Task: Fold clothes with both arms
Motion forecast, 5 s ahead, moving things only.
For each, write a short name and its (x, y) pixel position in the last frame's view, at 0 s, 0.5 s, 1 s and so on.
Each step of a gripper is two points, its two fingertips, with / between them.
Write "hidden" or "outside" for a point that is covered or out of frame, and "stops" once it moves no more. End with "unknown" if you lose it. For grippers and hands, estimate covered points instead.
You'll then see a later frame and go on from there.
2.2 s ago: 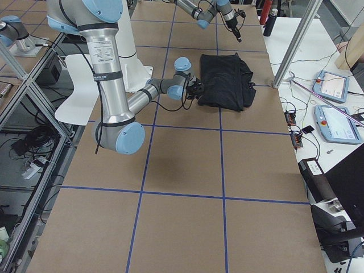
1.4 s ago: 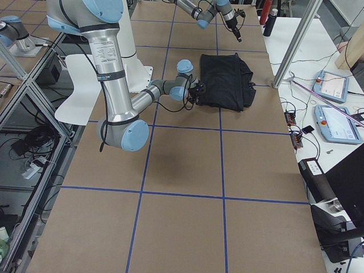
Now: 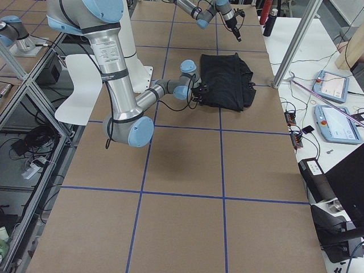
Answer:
black shirt: (226, 82) (217, 86) (208, 90) (197, 93) (187, 95) stops
robot's left gripper: (238, 40)/(240, 42) (238, 40)/(240, 42) (238, 40)/(239, 42) (235, 41)/(237, 43) (232, 43)/(233, 44) (221, 46)/(223, 47) (203, 53)/(205, 55) (194, 60)/(196, 62) (192, 62)/(194, 64) stops
robot's right gripper: (204, 101)/(202, 102) (202, 99)/(202, 99) (184, 94)/(184, 94) (155, 91)/(155, 91) (141, 93)/(138, 97) (154, 81)/(146, 92) (179, 76)/(170, 87) (193, 73)/(184, 83) (195, 74)/(186, 84) stops

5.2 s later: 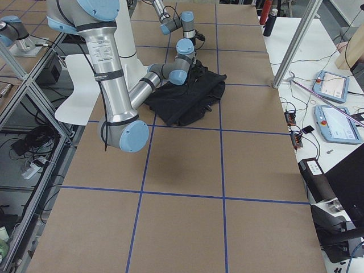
black shirt: (187, 95) (194, 90) (202, 85) (206, 86) (211, 87) stops
robot's left gripper: (192, 63)/(192, 63) (202, 57)/(202, 57) (229, 57)/(229, 57) (248, 64)/(248, 64) (252, 64)/(252, 64) (245, 53)/(248, 54) (235, 44)/(237, 45) (232, 43)/(234, 44) (229, 43)/(231, 44) (226, 42)/(228, 43) (226, 42)/(228, 43)
robot's right gripper: (197, 74)/(188, 84) (199, 74)/(189, 84) (200, 73)/(190, 84) (201, 73)/(191, 83) (204, 73)/(194, 84) (206, 72)/(197, 83) (192, 74)/(187, 84) (178, 79)/(179, 87) (174, 79)/(176, 83) (173, 83)/(175, 86) (172, 86)/(174, 88)

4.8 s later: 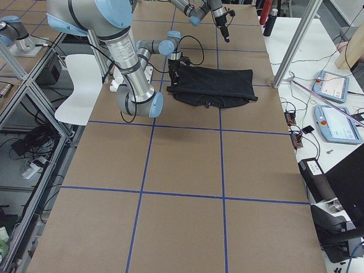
robot's right gripper: (172, 85)/(175, 88) (172, 86)/(173, 88) (170, 86)/(172, 88) (170, 88)/(171, 89) (171, 88)/(172, 88) (165, 96)/(165, 96) (166, 97)/(166, 98) (173, 92)/(169, 98) (177, 93)/(170, 99) (175, 94)/(168, 99) (174, 95)/(168, 99)

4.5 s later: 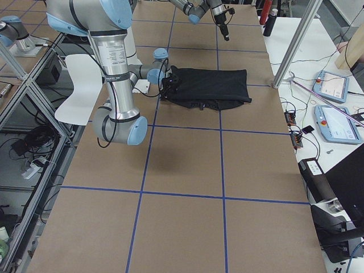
robot's right gripper: (175, 94)/(168, 99) (174, 95)/(168, 99) (172, 97)/(172, 97) (174, 94)/(174, 94) (172, 94)/(172, 95) (175, 94)/(170, 98) (177, 94)/(169, 99) stops

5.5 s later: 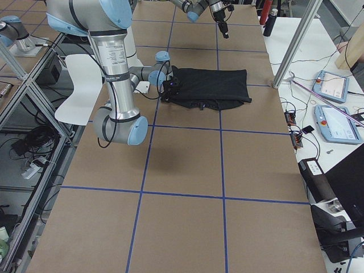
robot's left gripper: (225, 38)/(227, 39) (225, 38)/(227, 39) (225, 38)/(227, 38) (225, 37)/(227, 38) (223, 37)/(225, 37) (205, 45)/(208, 44) (182, 60)/(186, 59) (173, 65)/(177, 66) (170, 67)/(173, 67) (169, 68)/(171, 68) (170, 68)/(170, 68)

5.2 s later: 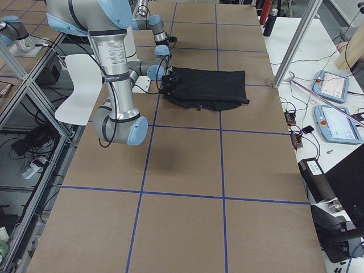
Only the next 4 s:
black shirt: (206, 89) (207, 87) (207, 86) (210, 87) (214, 88) stops
robot's left gripper: (169, 67)/(169, 67) (165, 56)/(165, 56) (177, 44)/(177, 44) (200, 49)/(201, 49) (219, 54)/(220, 54) (232, 54)/(238, 53) (231, 51)/(238, 50) (233, 45)/(240, 44) (235, 41)/(241, 40)
robot's right gripper: (171, 96)/(171, 96) (169, 90)/(169, 91) (183, 81)/(182, 82) (209, 79)/(208, 80) (228, 88)/(227, 89) (249, 84)/(243, 91) (248, 79)/(240, 89) (227, 74)/(222, 80) (206, 76)/(205, 76)

